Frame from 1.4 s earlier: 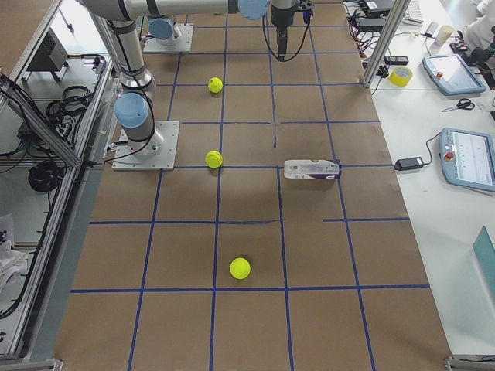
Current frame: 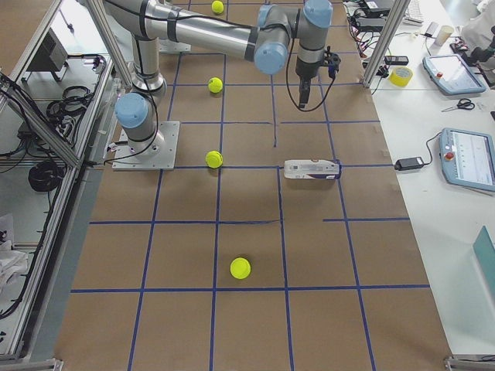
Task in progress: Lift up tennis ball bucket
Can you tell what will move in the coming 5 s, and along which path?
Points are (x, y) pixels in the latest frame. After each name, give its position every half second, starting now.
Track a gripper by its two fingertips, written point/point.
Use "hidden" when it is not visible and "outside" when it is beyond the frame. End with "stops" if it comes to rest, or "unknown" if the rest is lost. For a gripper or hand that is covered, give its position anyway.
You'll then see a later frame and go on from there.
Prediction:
white tennis ball can: (312, 169) (312, 169) (312, 169) (312, 169) (312, 169) (312, 169) (312, 169) (312, 163) (314, 149) (315, 135) (309, 108)
robot's right gripper: (302, 91)/(302, 108) (316, 138)/(316, 156) (316, 157)/(317, 176) (316, 161)/(317, 180) (314, 163)/(314, 182) (312, 164)/(313, 183) (312, 163)/(313, 182) (312, 165)/(312, 181) (314, 162)/(315, 176) (314, 137)/(318, 149) (307, 100)/(316, 109)

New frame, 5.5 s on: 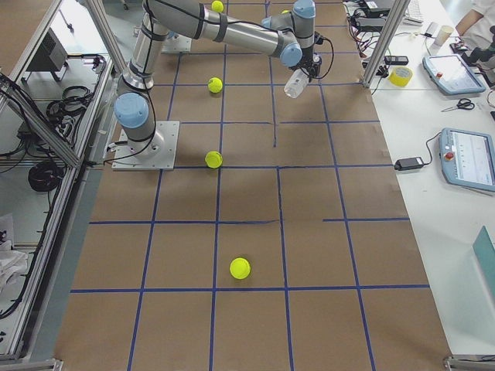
white tennis ball can: (302, 78) (292, 72) (282, 66) (279, 65) stops
robot's left gripper: outside outside outside outside outside outside outside outside outside outside/(262, 1) (267, 14)/(268, 17)
robot's right gripper: (297, 78)/(310, 82) (289, 70)/(302, 71) (274, 67)/(286, 65) (268, 66)/(280, 64) (268, 67)/(280, 65) (267, 67)/(283, 65) (271, 62)/(288, 59) (279, 57)/(297, 56) (281, 57)/(301, 60) (273, 52)/(292, 61) (267, 39)/(281, 52)

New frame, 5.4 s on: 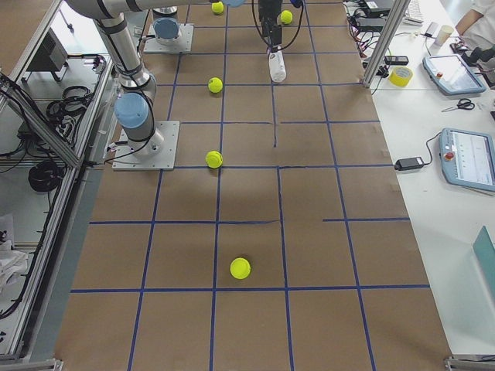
white tennis ball can: (277, 65) (277, 65) (277, 65) (277, 65) (278, 63) (288, 53) (292, 43) (290, 39) stops
robot's left gripper: (271, 24)/(272, 24) (273, 35)/(275, 35) (271, 45)/(273, 44) (270, 50)/(272, 49) (274, 50)/(274, 50) (284, 39)/(284, 39) (291, 28)/(291, 28) (290, 26)/(290, 26) (285, 31)/(285, 31) stops
robot's right gripper: (266, 38)/(274, 52) (261, 39)/(265, 54) (260, 40)/(263, 55) stops

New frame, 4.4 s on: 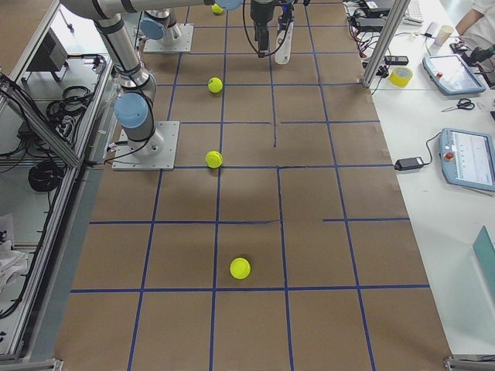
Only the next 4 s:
robot's left gripper: (284, 30)/(284, 30) (285, 30)/(285, 30) (287, 31)/(286, 34) (289, 21)/(286, 31) (291, 3)/(288, 12) outside outside outside outside

